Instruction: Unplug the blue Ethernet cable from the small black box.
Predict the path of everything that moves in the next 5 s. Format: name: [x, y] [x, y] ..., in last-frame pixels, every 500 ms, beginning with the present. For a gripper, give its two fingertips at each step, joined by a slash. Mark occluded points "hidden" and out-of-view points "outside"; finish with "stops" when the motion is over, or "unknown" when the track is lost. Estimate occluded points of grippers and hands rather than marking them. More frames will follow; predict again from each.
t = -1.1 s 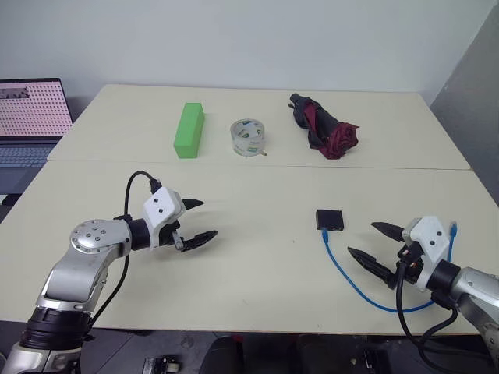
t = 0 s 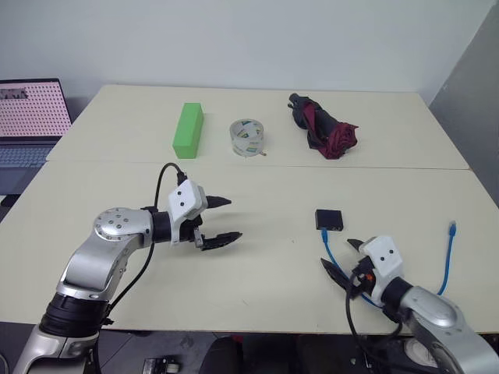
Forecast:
small black box: [329, 220] [327, 219] [313, 216] [278, 212] [267, 209] [266, 206] [266, 213] [269, 222] [270, 225] [269, 230] [263, 232]
blue Ethernet cable: [393, 277] [394, 277] [398, 270] [390, 243] [382, 234] [382, 234] [381, 238] [381, 243] [381, 244] [381, 247] [387, 247]
left gripper: [232, 202]/[242, 234] [244, 215]/[252, 248] [248, 215]/[255, 246] [256, 210]/[262, 229] [270, 206]/[272, 213] [269, 204]/[272, 210] [270, 210]/[272, 218] [272, 219]/[273, 228] [273, 222]/[273, 230] [273, 227]/[273, 236] [267, 230]/[267, 238]
right gripper: [347, 240]/[320, 259] [334, 236]/[317, 244] [325, 232]/[321, 235] [301, 216]/[301, 222] [291, 209]/[292, 216] [293, 207]/[294, 221] [295, 213]/[294, 232] [290, 218]/[287, 236] [284, 223]/[281, 238] [283, 232]/[281, 242] [293, 229]/[292, 234]

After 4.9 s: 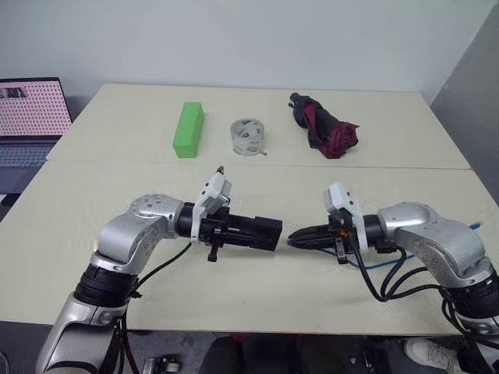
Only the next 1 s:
small black box: [266, 234] [253, 225] [243, 202]
blue Ethernet cable: [384, 251] [398, 234] [411, 229]
left gripper: [270, 231]/[269, 239] [257, 223]/[257, 231] [249, 199]/[250, 207]
right gripper: [288, 238]/[287, 243] [312, 196]/[311, 199] [331, 171]/[319, 189]

